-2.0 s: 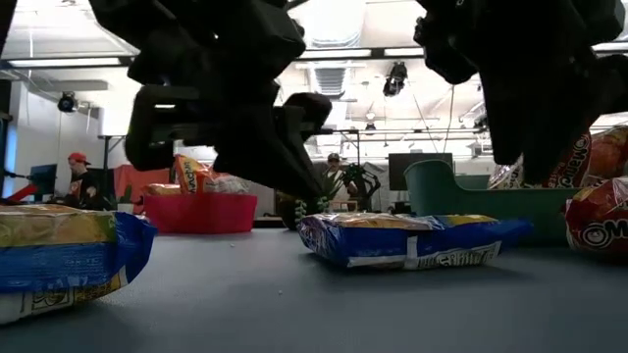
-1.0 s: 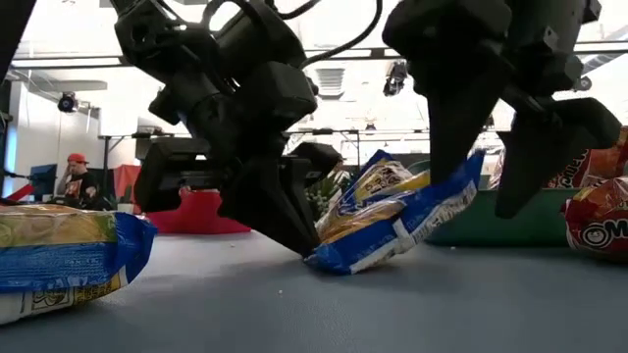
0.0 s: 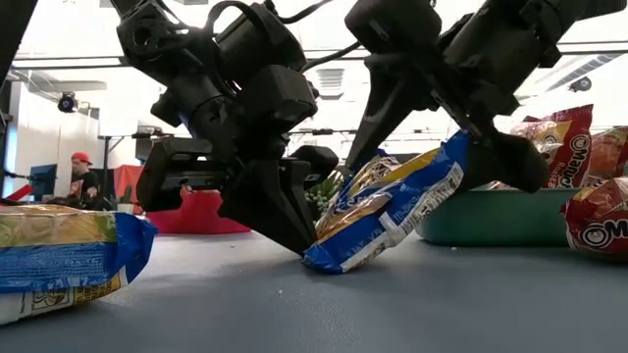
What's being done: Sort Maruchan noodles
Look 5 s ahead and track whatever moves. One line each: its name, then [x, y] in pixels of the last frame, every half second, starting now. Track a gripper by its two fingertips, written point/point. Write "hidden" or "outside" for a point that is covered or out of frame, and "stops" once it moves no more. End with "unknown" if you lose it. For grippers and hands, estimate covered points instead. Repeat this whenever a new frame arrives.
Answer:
blue ramen packet: [389, 204] [388, 169] [388, 127] [389, 85] [401, 73] [426, 98] [449, 131] [466, 165] [473, 178] stops
robot's left gripper: [310, 256]/[310, 256] [312, 254]/[312, 254] [284, 199]/[284, 199] [228, 67]/[228, 67] [253, 28]/[253, 28] [243, 24]/[243, 24] [215, 18]/[215, 18] [214, 19]/[214, 19] stops
robot's right gripper: [351, 171]/[400, 213] [363, 187]/[379, 199] [363, 159]/[366, 162] [363, 68]/[365, 71] [395, 63]/[396, 63] [421, 102]/[421, 102] [456, 124]/[455, 124] [466, 146]/[465, 146] [462, 143]/[463, 143] [467, 137]/[467, 137] [489, 144]/[492, 144]

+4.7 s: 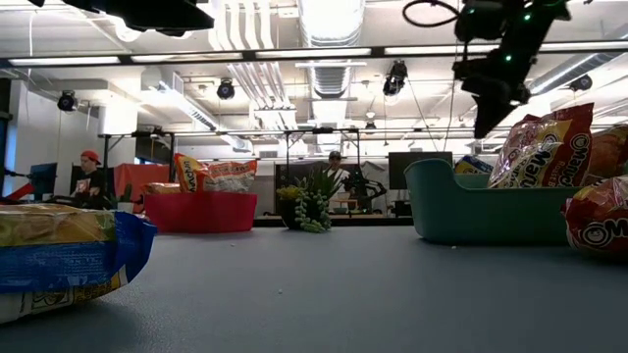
robot's left gripper: [214, 24]/[214, 24] [214, 24]/[214, 24] [214, 24]/[214, 24] [214, 24]/[214, 24] [214, 23]/[214, 23] [214, 24]/[214, 24] [214, 25]/[214, 25] [206, 114]/[206, 114] [66, 135]/[66, 134] [7, 160]/outside [56, 183]/[21, 192]
robot's right gripper: [476, 138]/[477, 138] [495, 161]/[497, 158] [475, 177]/[478, 170] [470, 170]/[470, 169] [455, 147]/[455, 147] [445, 140]/[445, 140] [414, 92]/[414, 92] [421, 93]/[421, 93] [413, 87]/[413, 87] [412, 85]/[412, 85] [402, 71]/[402, 71]

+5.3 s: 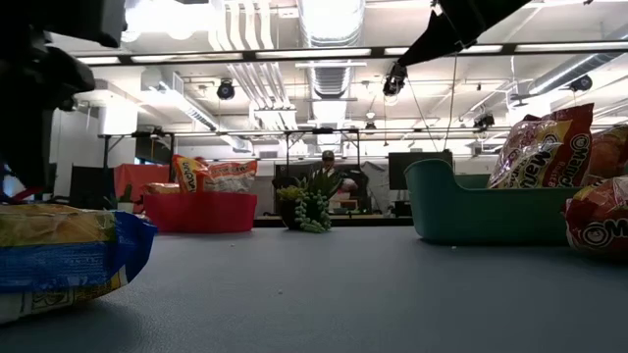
orange ramen packet: hidden hidden hidden hidden [132, 201] [175, 198] [201, 203] [202, 221] [202, 225] [209, 225] [236, 226]
robot's left gripper: [35, 188]/outside [23, 217]/outside [18, 231]/outside [82, 210]/[82, 210] [168, 167]/[168, 167] [224, 146]/[224, 146] [226, 157]/[228, 158] [215, 142]/[219, 145] [187, 169]/[187, 169] [184, 211]/[184, 211] [230, 195]/[230, 195]

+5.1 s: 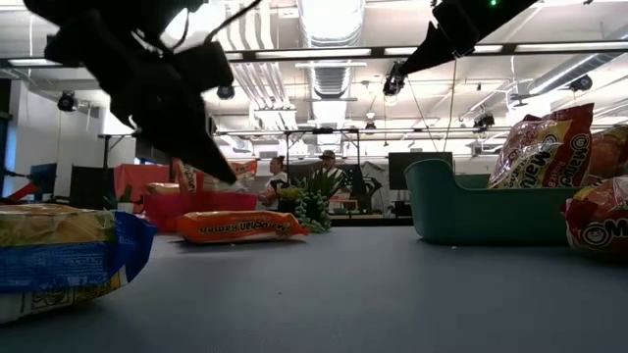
orange ramen packet: [241, 227] [241, 227] [241, 227] [241, 227] [241, 227] [245, 227] [249, 227] [251, 217] [252, 217] [255, 221] [256, 221]
robot's left gripper: [234, 182]/[234, 182] [219, 186]/[218, 187] [218, 200]/[216, 203] [212, 174]/[208, 177] [199, 188]/[196, 189] [206, 193]/[209, 192] [207, 211]/[211, 211] [220, 200]/[225, 190] [235, 207]/[245, 191] [248, 223]/[259, 212] [249, 215]/[254, 207]
robot's right gripper: [399, 73]/[399, 73] [399, 74]/[399, 74] [365, 61]/[365, 61] [280, 107]/[280, 107] [254, 194]/[254, 194] [262, 219]/[262, 219] [272, 230]/[272, 230] [285, 248]/[285, 248] [284, 248]/[284, 248] [284, 249]/[284, 249] [281, 244]/[282, 245]

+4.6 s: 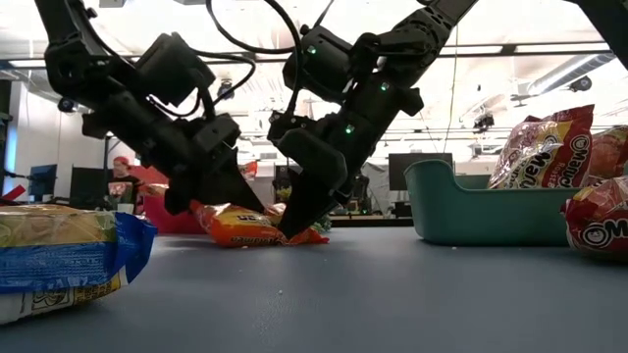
orange ramen packet: [255, 222] [256, 220] [253, 219] [243, 179] [212, 108] [205, 124] [205, 153] [206, 165] stops
robot's left gripper: [248, 222]/[257, 212] [249, 213]/[254, 205] [245, 203]/[247, 200] [243, 150]/[243, 150] [215, 83]/[215, 83] [204, 105]/[204, 105] [212, 133]/[212, 133] [215, 153]/[215, 153] [219, 158]/[220, 159] [217, 142]/[221, 147] [222, 134]/[225, 136]
robot's right gripper: [284, 249]/[284, 249] [280, 243]/[283, 243] [288, 200]/[295, 203] [324, 178]/[327, 183] [349, 142]/[351, 147] [356, 129]/[359, 137] stops

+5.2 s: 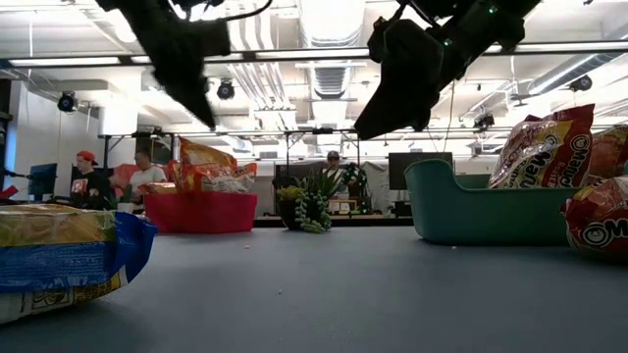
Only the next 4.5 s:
blue soy sauce ramen packet: hidden hidden hidden hidden [103, 225] [102, 217] [111, 223] [114, 225] [196, 227] [206, 228]
robot's left gripper: [215, 126]/[214, 123] [127, 182]/[128, 181] [116, 197]/[121, 200] [125, 208]/[134, 212] [129, 217]/[134, 224] [136, 221]/[137, 222] [155, 213]/[155, 213] [106, 205]/[106, 205] [189, 208]/[189, 208] [172, 203]/[171, 203]
robot's right gripper: [355, 129]/[358, 137] [355, 129]/[358, 137] [355, 129]/[358, 137] [355, 129]/[358, 137] [355, 129]/[358, 137] [355, 129]/[358, 137] [355, 130]/[358, 137] [355, 130]/[358, 137] [355, 130]/[358, 137] [332, 97]/[339, 111]

